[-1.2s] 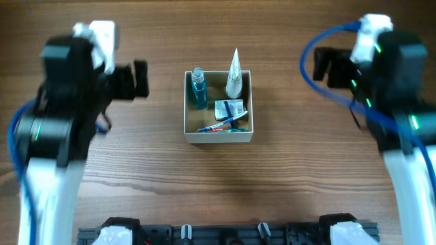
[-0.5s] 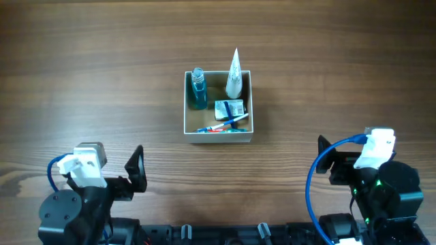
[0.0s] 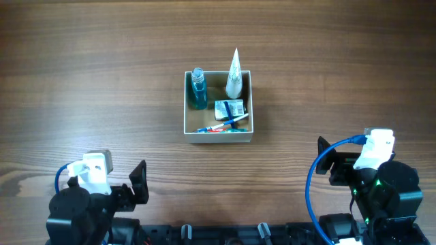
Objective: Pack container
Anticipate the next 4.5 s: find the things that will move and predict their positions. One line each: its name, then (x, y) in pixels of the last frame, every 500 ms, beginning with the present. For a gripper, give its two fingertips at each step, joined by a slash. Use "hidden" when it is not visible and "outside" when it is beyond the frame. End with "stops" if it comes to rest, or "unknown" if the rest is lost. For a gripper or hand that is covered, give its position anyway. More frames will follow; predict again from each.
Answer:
robot's left gripper: (103, 164)/(144, 163) (104, 165)/(144, 164) (104, 165)/(144, 164) (104, 165)/(144, 164) (104, 165)/(144, 164) (111, 149)/(148, 147) (117, 130)/(152, 131) stops
robot's right gripper: (321, 139)/(362, 141) (316, 138)/(355, 137) (300, 127)/(334, 123) stops

